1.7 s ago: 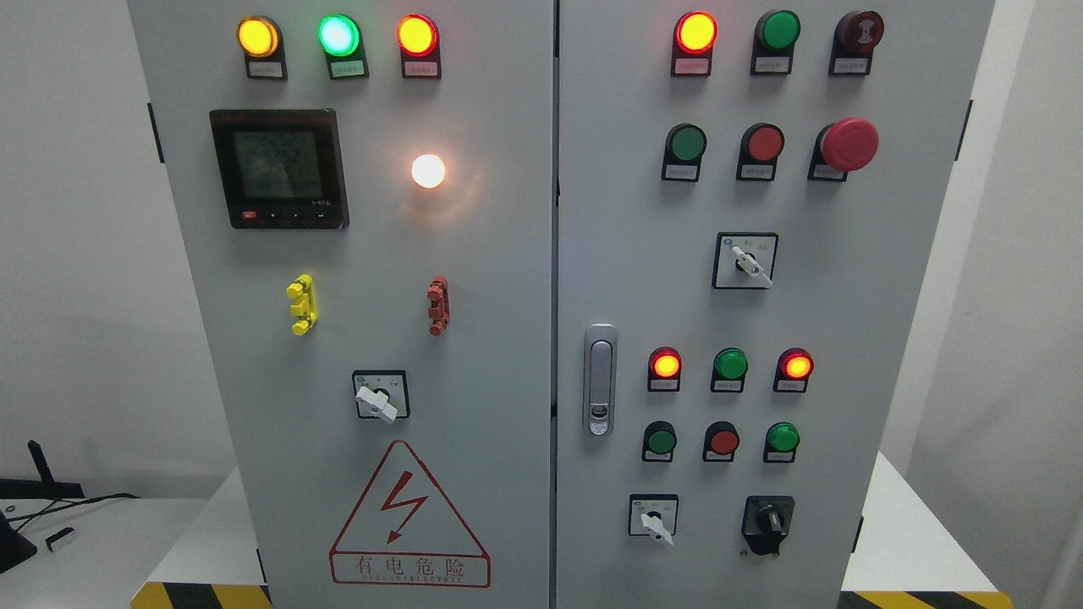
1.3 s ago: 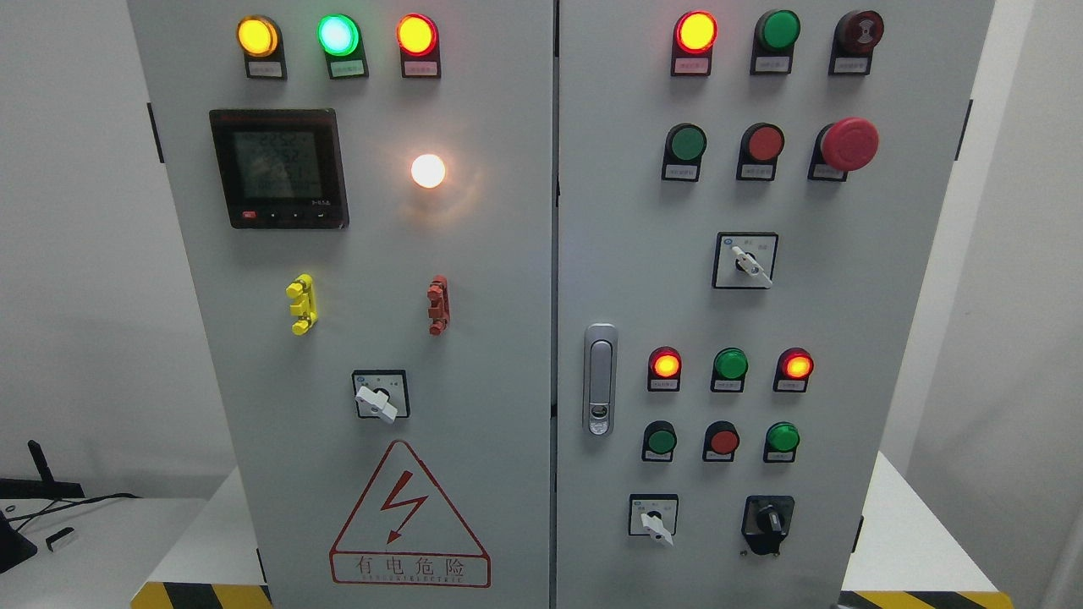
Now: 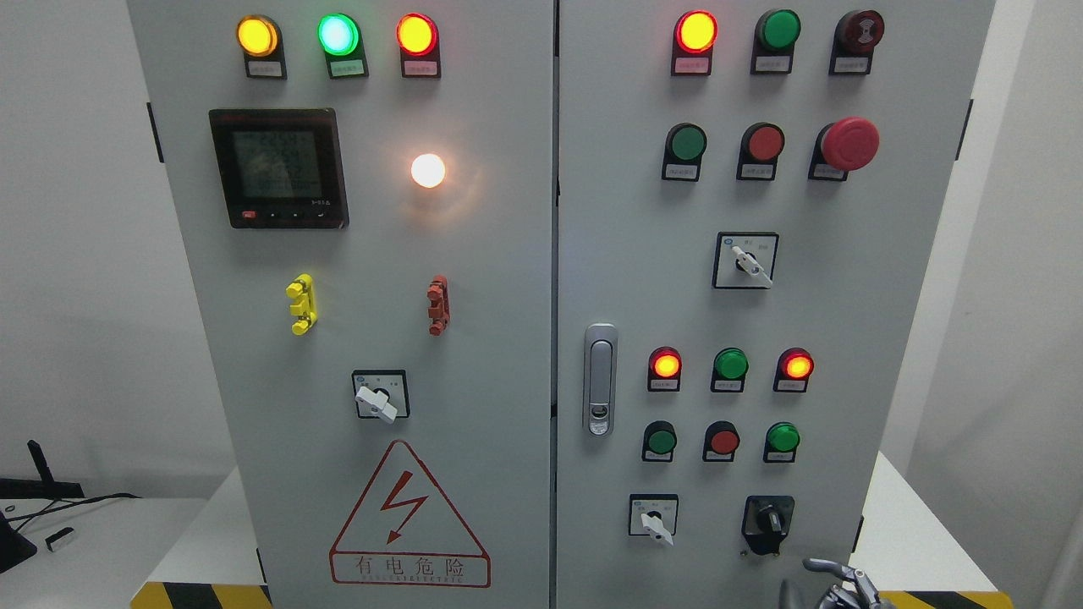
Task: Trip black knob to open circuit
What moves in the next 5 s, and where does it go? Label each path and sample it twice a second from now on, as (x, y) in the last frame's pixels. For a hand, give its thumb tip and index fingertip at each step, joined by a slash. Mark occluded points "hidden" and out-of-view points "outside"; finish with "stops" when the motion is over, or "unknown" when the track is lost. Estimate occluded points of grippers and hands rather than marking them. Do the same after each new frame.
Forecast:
right robot hand: (785, 584)/(806, 563) (782, 574)/(801, 555) (778, 566)/(797, 548) (775, 558)/(794, 543) (766, 558)/(784, 544) (757, 558)/(776, 544) (753, 555)/(772, 542) (750, 552)/(768, 540) stops

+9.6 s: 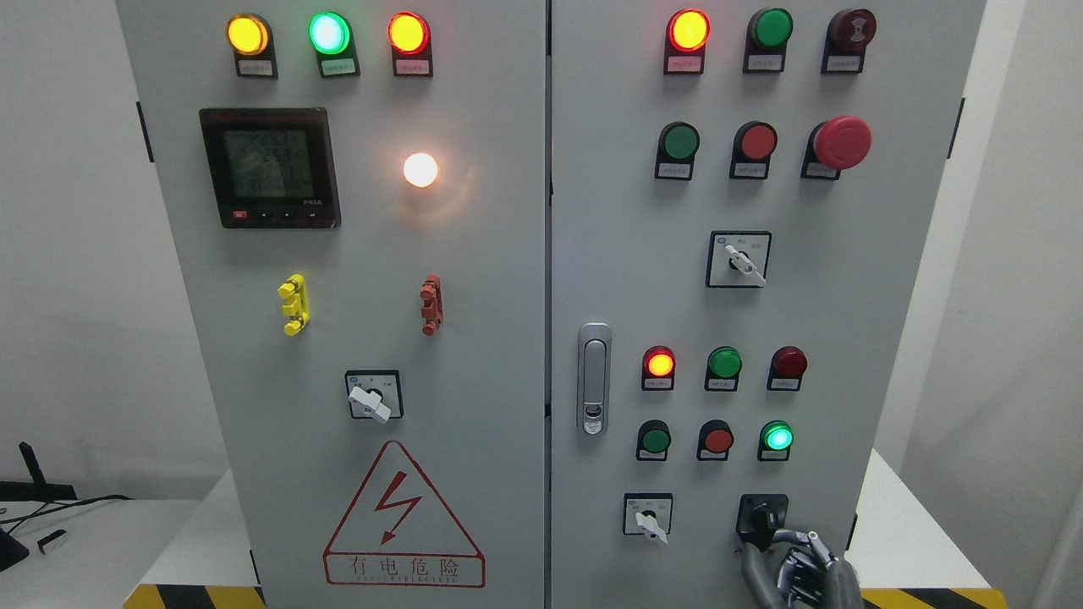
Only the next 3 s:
right robot hand: (750, 546)/(772, 538) (753, 546)/(773, 538) (757, 546)/(776, 539) (760, 546)/(778, 540) (768, 546)/(782, 541) (777, 557)/(790, 550) (789, 607)/(807, 590)

